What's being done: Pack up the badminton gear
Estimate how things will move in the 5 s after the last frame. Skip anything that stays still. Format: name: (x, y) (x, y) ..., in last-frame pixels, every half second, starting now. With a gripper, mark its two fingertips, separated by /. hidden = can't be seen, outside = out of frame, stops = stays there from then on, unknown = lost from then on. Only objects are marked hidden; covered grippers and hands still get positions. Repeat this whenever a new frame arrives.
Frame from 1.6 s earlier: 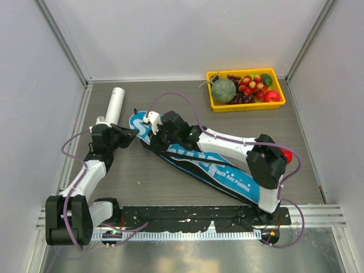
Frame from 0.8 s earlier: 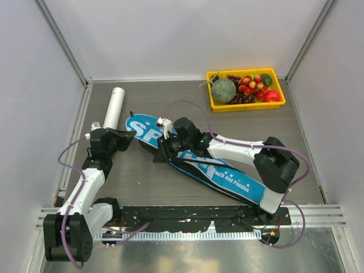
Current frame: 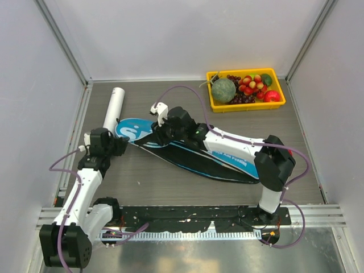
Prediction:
robot's right gripper: (153, 138)/(156, 134) (160, 147)/(167, 144) (145, 159)/(152, 157) (136, 155)/(145, 152) (136, 149)/(142, 148) (142, 151)/(143, 151) (150, 152)/(151, 152) (140, 150)/(143, 148) (131, 146)/(138, 143) (133, 141)/(137, 139) (139, 146)/(146, 142)

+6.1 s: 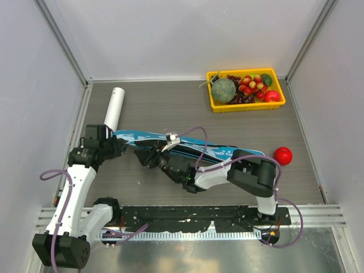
blue badminton racket bag: (188, 148) (188, 148) (189, 148) (189, 147) (189, 146) (189, 144) (188, 143) (185, 141) (183, 138) (187, 128) (182, 130)
robot's left gripper: (127, 143)/(127, 143) (127, 142)/(127, 142) (127, 142)/(127, 141) (128, 141)/(128, 141) (131, 142)/(131, 141) (124, 139)/(124, 139) (122, 133)/(122, 132) (123, 126)/(123, 126) (120, 118)/(120, 117) (136, 97)/(139, 82) (140, 113)/(152, 103)
robot's right gripper: (136, 150)/(143, 148) (135, 148)/(142, 146) (135, 145)/(140, 143) (139, 142)/(139, 142) (145, 146)/(145, 146) (158, 146)/(159, 146) (181, 152)/(181, 152) (193, 160)/(193, 160) (207, 166)/(207, 166) (212, 168)/(212, 168) (202, 167)/(203, 167)

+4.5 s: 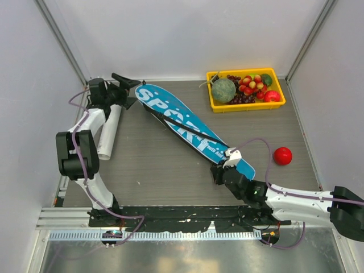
blue badminton racket bag: (188, 127) (182, 130) (180, 130) (181, 131) (181, 124) (173, 120) (174, 119) (176, 119) (178, 122) (178, 125) (178, 125)
robot's left gripper: (136, 97)/(139, 81) (143, 116)/(154, 106) (164, 156)/(172, 147) (178, 154)/(183, 149) (186, 141)/(186, 141) (175, 122)/(176, 121) (176, 119)/(176, 118) (178, 118)/(178, 117) (174, 131)/(186, 123) (149, 112)/(164, 116) (130, 133)/(146, 144)
robot's right gripper: (212, 168)/(212, 168) (202, 167)/(202, 167) (199, 168)/(199, 168) (202, 171)/(202, 171) (214, 172)/(214, 172) (231, 170)/(231, 170) (236, 165)/(237, 165) (229, 162)/(241, 164) (221, 154)/(241, 153) (234, 143)/(253, 143) (237, 145)/(255, 143)

